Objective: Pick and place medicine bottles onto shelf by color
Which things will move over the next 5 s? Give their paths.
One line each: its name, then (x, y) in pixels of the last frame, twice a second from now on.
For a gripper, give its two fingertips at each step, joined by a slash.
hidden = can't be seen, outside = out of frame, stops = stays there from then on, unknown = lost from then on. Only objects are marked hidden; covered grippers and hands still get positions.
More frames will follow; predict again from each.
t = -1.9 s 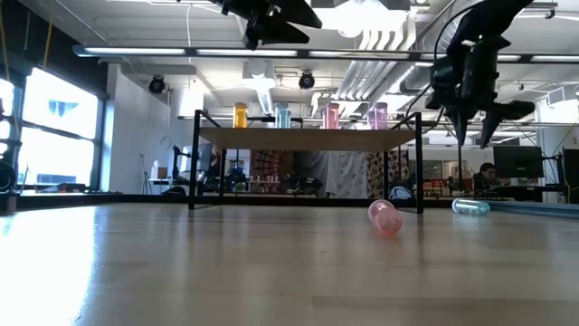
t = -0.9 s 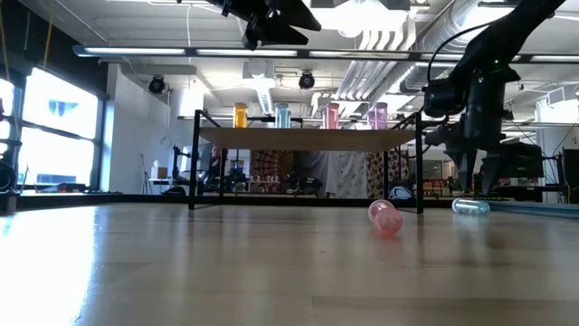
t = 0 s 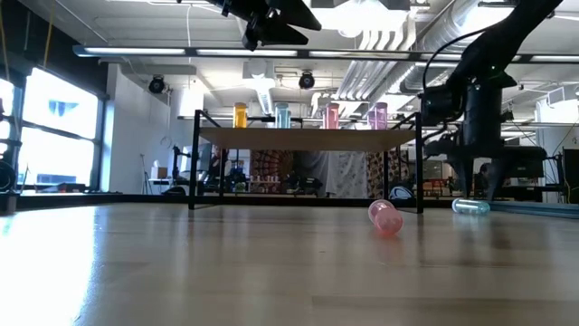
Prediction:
light blue medicine bottle: (470, 206) (476, 206) (467, 164) (457, 121) (448, 79) (395, 14) (366, 19) (345, 20) (331, 24) (318, 28) (309, 31)
robot's left gripper: (308, 40)/(321, 28) (308, 40)/(321, 28) (307, 43)/(319, 31) (307, 58)/(315, 43) (306, 61)/(311, 46) (306, 58)/(311, 30) (307, 53)/(312, 23) (309, 33)/outside (304, 39)/(307, 4) (300, 46)/(304, 12) (302, 37)/(304, 17)
robot's right gripper: (467, 199)/(488, 201) (472, 209)/(491, 211) (476, 209)/(486, 210) (458, 166)/(467, 169) (437, 80)/(444, 85) (394, 17)/(397, 25) (375, 29)/(373, 38) (354, 37)/(351, 46) (334, 47)/(331, 58) (323, 34)/(321, 45) (319, 34)/(317, 45)

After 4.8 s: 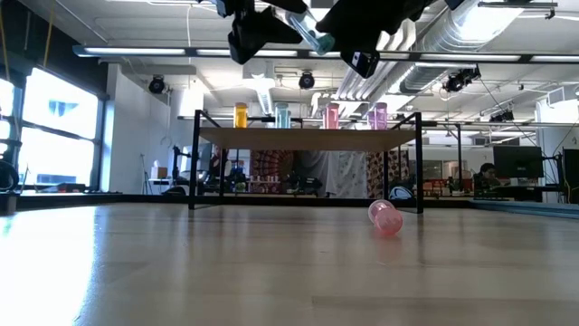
light blue medicine bottle: (309, 31) (308, 30) (306, 32) (299, 44) (285, 66) (271, 65) (272, 58) (277, 49) (279, 83) (280, 113) (281, 115)
robot's left gripper: (301, 41)/(305, 15) (305, 32)/(307, 16) (306, 31)/(308, 15) (296, 49)/(298, 35) (284, 66)/(287, 56) (267, 63)/(273, 58) (266, 49)/(271, 44) (273, 47)/(278, 42) (278, 88)/(283, 85) (277, 106)/(282, 104) (277, 107)/(282, 105)
robot's right gripper: (320, 33)/(318, 45) (318, 35)/(317, 46) (318, 34)/(317, 48) (327, 38)/(326, 65) (344, 28)/(345, 50) (347, 43)/(350, 61) stops

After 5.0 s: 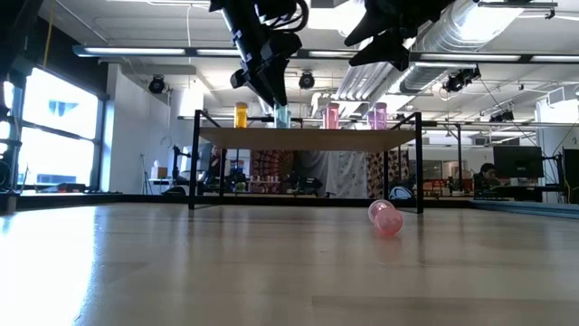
robot's left gripper: (277, 107)/(282, 105) (277, 109)/(284, 106) (275, 110)/(286, 105) (277, 107)/(289, 101) (282, 97)/(293, 90) (281, 72)/(292, 64) (262, 23)/(270, 9) (241, 24)/(247, 4) (221, 3)/outside outside outside
robot's right gripper: (346, 46)/(350, 64) (346, 46)/(350, 64) (346, 46)/(350, 64) (346, 46)/(350, 64) (346, 46)/(350, 64) (346, 44)/(350, 63) outside/(344, 6) (355, 0)/(367, 28) (373, 70)/(401, 89) (388, 146)/(426, 157) (369, 207)/(410, 214)

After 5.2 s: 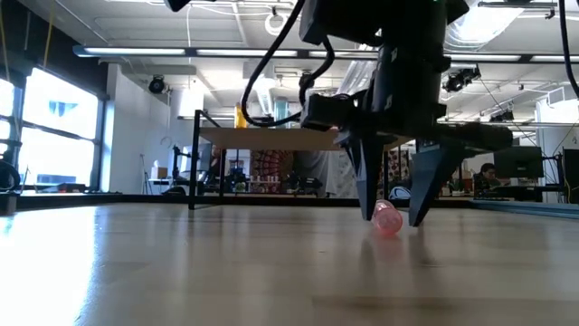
pink medicine bottle: (385, 218) (386, 212) (355, 159) (316, 63) (353, 33) (368, 66) hidden (336, 99) (337, 105) (341, 89) (344, 68)
robot's left gripper: outside (216, 0)/outside outside outside outside outside (223, 12)/outside (223, 15)/(224, 5) stops
robot's right gripper: (369, 219)/(409, 225) (383, 228)/(401, 230) (345, 165)/(357, 170) (306, 65)/(315, 72) (341, 22)/(349, 27) (361, 70)/(369, 73) (357, 94)/(365, 95) (330, 108)/(337, 109) (336, 115)/(344, 116) (318, 103)/(325, 104) (317, 57)/(323, 59)

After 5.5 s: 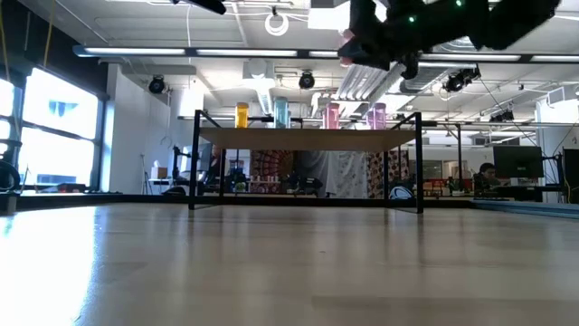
pink medicine bottle: (348, 47) (346, 72) (341, 91) (337, 108) (335, 112) stops
robot's right gripper: (339, 53)/(343, 57) (337, 82)/(342, 85) (325, 100)/(330, 102) (330, 117)/(336, 119) (329, 121)/(335, 123) (325, 124)/(331, 125) (330, 125)/(336, 126) (330, 125)/(336, 126) (331, 124)/(338, 126) (328, 124)/(341, 127) (331, 121)/(344, 124)

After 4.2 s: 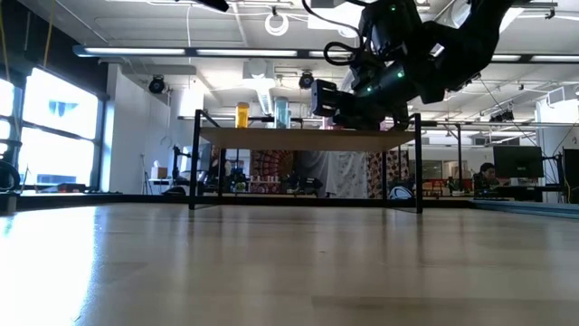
robot's right gripper: (329, 124)/(340, 127) (328, 123)/(341, 126) (330, 120)/(343, 122) (333, 105)/(347, 108) (337, 60)/(348, 74) outside/(387, 28) outside outside outside outside outside

